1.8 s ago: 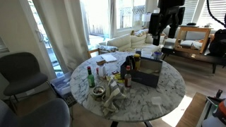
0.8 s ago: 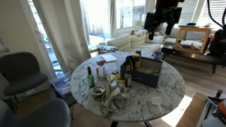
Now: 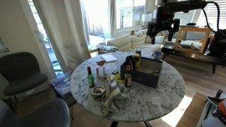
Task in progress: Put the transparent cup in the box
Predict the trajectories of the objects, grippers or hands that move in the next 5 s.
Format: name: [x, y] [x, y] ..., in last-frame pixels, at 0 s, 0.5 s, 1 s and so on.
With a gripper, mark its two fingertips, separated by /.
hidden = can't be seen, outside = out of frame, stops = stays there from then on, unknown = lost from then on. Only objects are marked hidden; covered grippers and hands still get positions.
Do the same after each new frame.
gripper: [168, 41]/[153, 44] [177, 42]/[165, 47] [187, 47]/[176, 50] [179, 45]/[167, 46] [162, 39]/[153, 37] [159, 42]/[150, 40] [156, 42]/[147, 39] [153, 44]/[146, 42] [155, 49]/[148, 47] [160, 51]/[153, 50] [160, 51]/[152, 50]

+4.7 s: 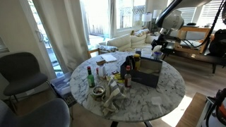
transparent plastic cup: [146, 56] [146, 56] [146, 56] [146, 55] [145, 55] [145, 55] [145, 55] [146, 56] [145, 52] [145, 44] [149, 33]
gripper: [160, 51]/[153, 50] [159, 49]/[151, 48] [151, 51]/[144, 49] [149, 54]/[142, 52] [148, 49]/[142, 47] [150, 47]/[143, 45] [147, 54]/[140, 53] [145, 56]/[142, 55] [143, 51]/[143, 51] [141, 38]/[141, 38] [149, 25]/[149, 25]

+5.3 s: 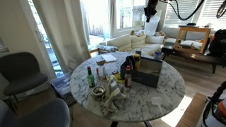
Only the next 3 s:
transparent plastic cup: [151, 26] [150, 31] [148, 37] [146, 42] [139, 48] [138, 56] [138, 61]
gripper: [148, 22]/[148, 22] [143, 30]/[143, 30] [143, 37]/[143, 37] [143, 40]/[143, 40] [135, 45]/[135, 45] [136, 55]/[136, 55] [136, 61]/[136, 62]

